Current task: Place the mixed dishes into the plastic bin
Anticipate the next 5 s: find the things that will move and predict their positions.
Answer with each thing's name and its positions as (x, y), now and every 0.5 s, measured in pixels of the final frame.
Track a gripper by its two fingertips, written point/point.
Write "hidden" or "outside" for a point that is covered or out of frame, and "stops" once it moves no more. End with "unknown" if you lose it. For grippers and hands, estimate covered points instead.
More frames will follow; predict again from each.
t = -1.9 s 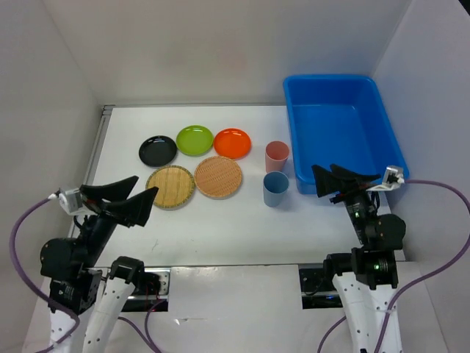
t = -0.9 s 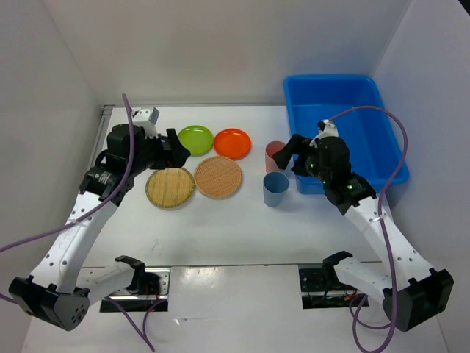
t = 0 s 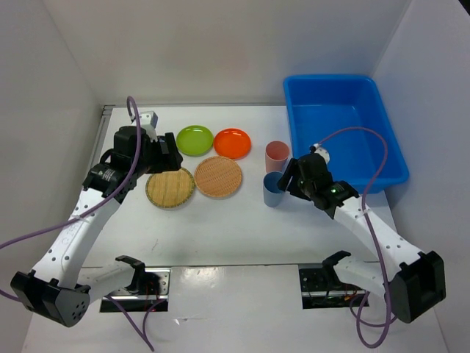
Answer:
blue plastic cup: (275, 189) (269, 189) (273, 162) (313, 136) (321, 151) (315, 160) (314, 162) stops
pink plastic cup: (277, 158) (277, 158) (277, 158) (277, 158) (277, 158) (277, 158) (277, 158) (277, 158) (277, 158) (276, 159) (270, 150)
robot's left gripper: (156, 159)/(182, 158) (156, 159)/(182, 158) (159, 159)/(184, 158) (177, 139)/(201, 139) (213, 139)/(236, 144) (238, 135)/(260, 141) (245, 140)/(266, 147) (253, 140)/(274, 147) (255, 143)/(275, 151) (262, 149)/(272, 153) (259, 148)/(260, 149)
robot's right gripper: (279, 183)/(295, 189) (283, 193)/(283, 193) (279, 154)/(279, 154) (334, 127)/(334, 127) (332, 161)/(333, 161) (326, 166)/(326, 166) (324, 167)/(325, 167) (325, 169)/(325, 170) (318, 160)/(334, 170) (326, 136)/(344, 148) (302, 138)/(319, 146)

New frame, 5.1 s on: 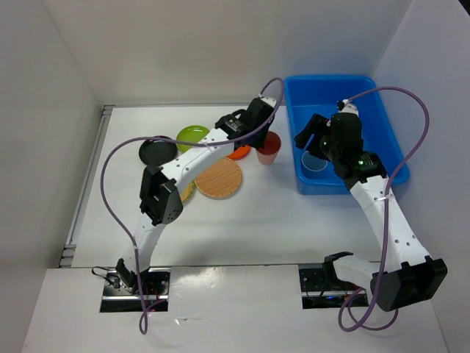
pink plastic cup: (268, 148) (269, 143) (269, 148) (268, 150) (273, 148) (294, 139) (336, 135) (333, 143) (326, 148) (319, 153) (314, 158)
robot's left gripper: (259, 142)/(259, 142) (259, 137)/(259, 137) (261, 142)/(261, 142) (258, 143)/(264, 145) (253, 134)/(272, 142) (228, 121)/(255, 129) (196, 141)/(221, 143) (195, 145)/(219, 145) (198, 149)/(221, 150) (196, 150)/(220, 150) (196, 155)/(219, 155)
robot's right gripper: (296, 138)/(314, 145) (282, 142)/(299, 148) (273, 149)/(285, 152) (279, 152)/(279, 152) (282, 151)/(283, 151) (306, 144)/(306, 144) (346, 142)/(347, 142) (344, 150)/(345, 151) (337, 154)/(338, 154) (331, 159)/(331, 160) (319, 159)/(332, 166)

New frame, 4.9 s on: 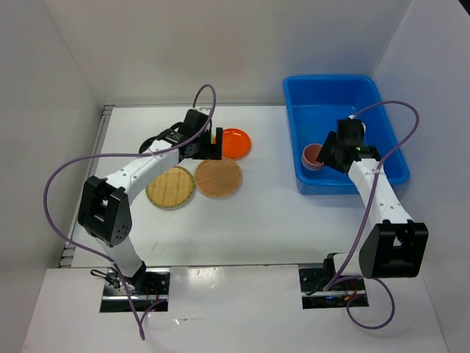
yellow bamboo plate: (170, 187) (170, 187) (170, 187) (170, 187) (170, 187) (171, 187) (175, 180) (170, 178) (183, 165) (197, 161) (202, 162)
robot's left gripper: (196, 154)/(220, 155) (186, 177)/(209, 174) (147, 184)/(163, 168) (144, 211)/(155, 192) (147, 215)/(158, 195) (153, 202)/(166, 186) (158, 194)/(160, 191) (153, 182)/(153, 182) (158, 173)/(158, 173) (173, 162)/(173, 162) (176, 162)/(176, 162)
robot's right gripper: (320, 160)/(332, 166) (320, 144)/(340, 153) (278, 145)/(298, 147) (248, 162)/(267, 162) (239, 164)/(258, 163) (238, 162)/(257, 161) (238, 164)/(257, 163) (234, 165)/(253, 163) (222, 165)/(237, 162) (219, 163)/(231, 158) (222, 157)/(222, 156)

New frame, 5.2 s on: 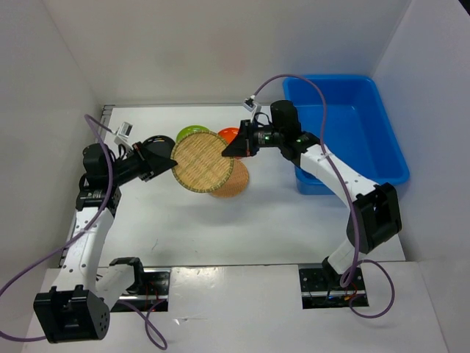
yellow bamboo plate: (203, 162) (257, 113) (312, 103) (343, 108) (342, 121) (339, 123) (337, 121) stops
tan wicker plate: (225, 178) (225, 178) (225, 178) (225, 178) (225, 178) (225, 178) (225, 178) (225, 178) (225, 178) (230, 181) (225, 165)
robot's left gripper: (175, 163)/(177, 162) (165, 163)/(177, 154) (183, 177)/(200, 168) (183, 175)/(200, 167) (184, 177)/(202, 169) (186, 179)/(204, 172) (189, 181)/(207, 175) (190, 180)/(208, 175) (198, 176)/(215, 171) (210, 179)/(214, 177) (205, 171)/(205, 171)
robot's right gripper: (222, 153)/(222, 153) (279, 114)/(279, 114) (328, 119)/(328, 119) (353, 120)/(354, 120) (347, 131)/(347, 131) (345, 132)/(345, 132) (341, 125)/(342, 130) (339, 119)/(343, 137) (342, 109)/(348, 129) (325, 94)/(338, 109) (287, 93)/(305, 98)

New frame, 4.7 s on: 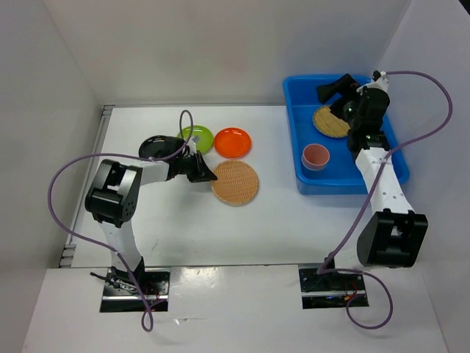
tan wicker plate: (234, 182) (218, 154) (224, 146) (227, 140) (253, 115) (313, 89) (339, 108) (341, 116) (336, 118) stops
robot's left gripper: (215, 179)/(215, 179) (199, 150)/(199, 150) (204, 139)/(204, 139) (204, 136)/(204, 136) (186, 136)/(198, 130) (160, 154)/(172, 140) (142, 153)/(155, 137) (140, 155)/(153, 139) (141, 159)/(154, 143) (141, 161)/(154, 145) (142, 167)/(156, 152)
robot's right gripper: (318, 88)/(334, 100) (276, 105)/(291, 105) (240, 137)/(251, 134) (245, 139)/(245, 139) (261, 125)/(261, 125) (326, 97)/(326, 97) (351, 116)/(351, 116) (344, 131)/(344, 131) (340, 124)/(340, 132) (342, 110)/(347, 128) (342, 121)/(350, 140)

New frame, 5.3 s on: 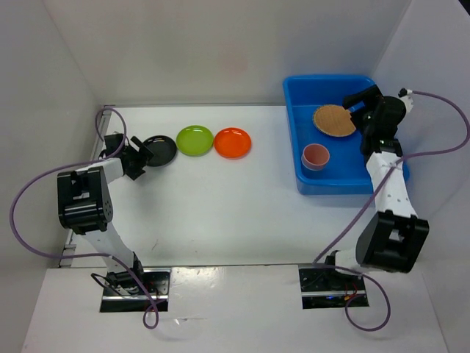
black plate: (158, 151) (158, 150) (162, 142) (173, 119) (203, 131) (223, 131) (252, 118) (324, 100) (341, 115) (337, 121) (336, 118)
robot's left gripper: (144, 170)/(156, 155) (142, 164)/(149, 152) (149, 156)/(149, 156) (157, 120)/(157, 120) (185, 131)/(185, 131) (194, 136)/(194, 136) (170, 128)/(185, 121) (172, 156)/(185, 144) (175, 150)/(188, 138) (177, 149)/(190, 137) (179, 149)/(193, 138)
robot's right gripper: (345, 98)/(357, 117) (310, 92)/(327, 103) (289, 93)/(308, 98) (242, 114)/(256, 114) (220, 126)/(234, 126) (221, 132)/(222, 132) (262, 111)/(263, 111) (340, 102)/(341, 103) (349, 122)/(350, 123) (347, 125)/(347, 126) (344, 112)/(350, 130)

